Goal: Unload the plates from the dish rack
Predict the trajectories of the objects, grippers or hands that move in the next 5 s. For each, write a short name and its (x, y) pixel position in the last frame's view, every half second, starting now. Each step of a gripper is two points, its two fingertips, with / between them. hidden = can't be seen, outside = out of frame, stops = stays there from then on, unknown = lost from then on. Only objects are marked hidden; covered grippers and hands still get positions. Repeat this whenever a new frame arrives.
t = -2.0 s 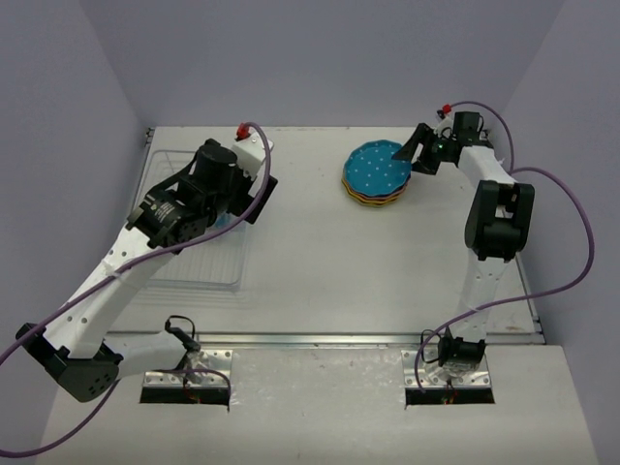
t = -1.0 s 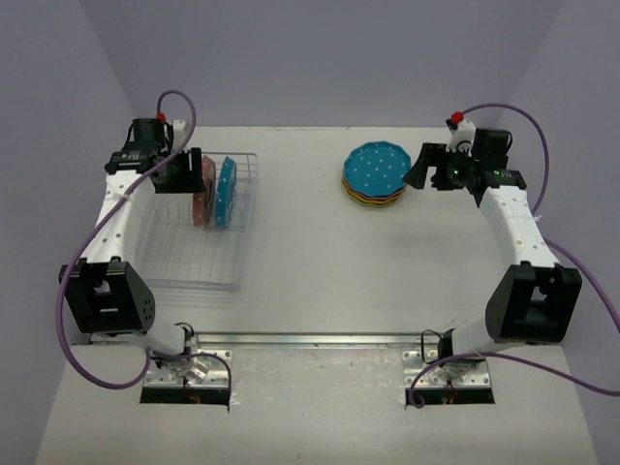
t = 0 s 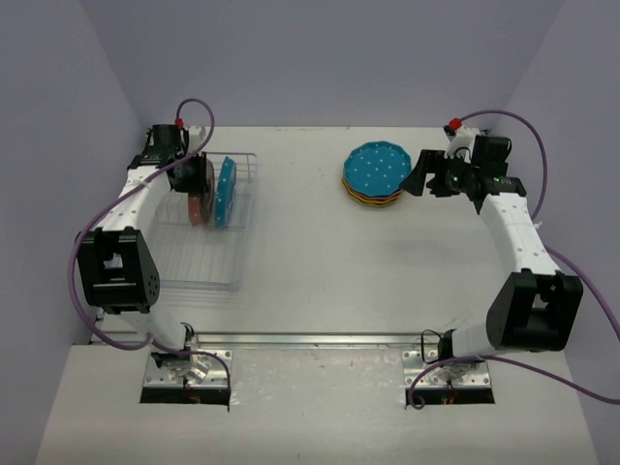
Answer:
pink polka-dot plate: (201, 191) (195, 168) (235, 162) (274, 206) (301, 228) (305, 229) (356, 179) (384, 157) (380, 162) stops
robot's left gripper: (199, 188)/(204, 189) (193, 166)/(199, 167) (232, 158)/(237, 162) (268, 218)/(266, 221) (295, 245)/(293, 246) (297, 244)/(295, 246) (267, 202)/(270, 224) (216, 188)/(239, 219) (208, 211)/(237, 237) (207, 212)/(237, 238) (184, 188)/(222, 200)
robot's right gripper: (402, 184)/(425, 184) (399, 184)/(422, 184) (396, 180)/(417, 182) (378, 177)/(393, 179) (331, 207)/(343, 205) (327, 215)/(328, 214) (370, 182)/(371, 183) (410, 156)/(412, 158) (404, 162)/(406, 163) (396, 155)/(405, 162) (417, 114)/(442, 122)

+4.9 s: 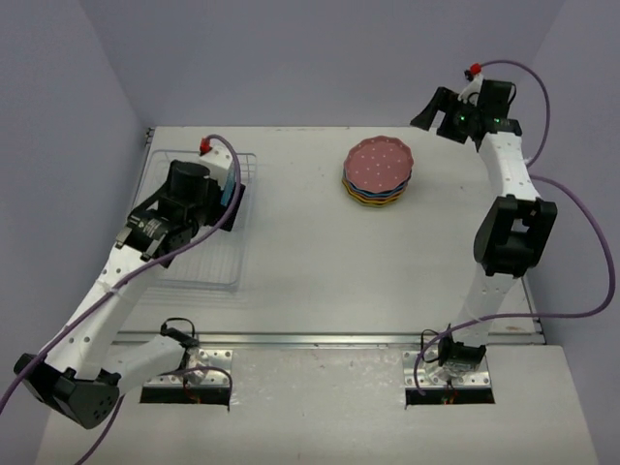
blue polka-dot plate: (225, 192) (225, 192) (224, 192) (223, 192) (222, 187) (244, 170) (282, 215) (306, 240) (314, 245) (374, 175) (387, 156)
robot's left gripper: (189, 192)/(227, 207) (191, 197)/(224, 202) (211, 192)/(232, 195) (224, 191)/(230, 192) (221, 187)/(226, 188) (234, 167)/(239, 170) (284, 246)/(282, 251) (303, 261)/(301, 264) (305, 257)/(297, 267) (282, 220)/(283, 245) (261, 160)/(283, 198)
robot's right gripper: (412, 122)/(435, 131) (416, 151)/(443, 154) (409, 171)/(434, 174) (408, 173)/(432, 177) (407, 171)/(430, 174) (401, 169)/(421, 174) (368, 193)/(379, 199) (331, 235)/(340, 233) (331, 242)/(332, 243) (396, 165)/(398, 167) (405, 160)/(407, 162)

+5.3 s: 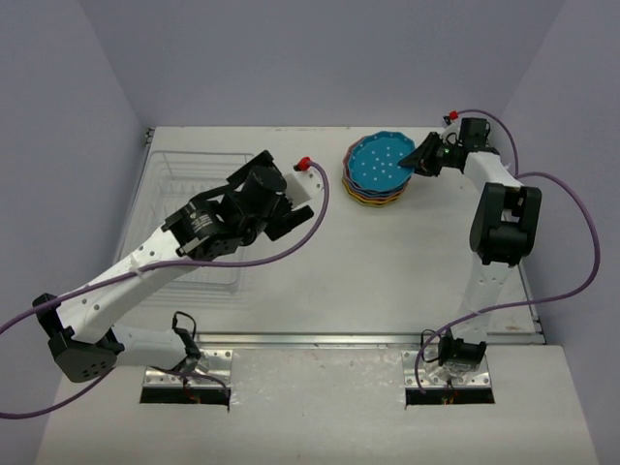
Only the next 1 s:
robot's left gripper: (257, 174)/(282, 209) (238, 183)/(268, 211) (209, 189)/(243, 202)
robot's right gripper: (400, 163)/(403, 166) (396, 142)/(410, 155) (420, 120)/(446, 124)

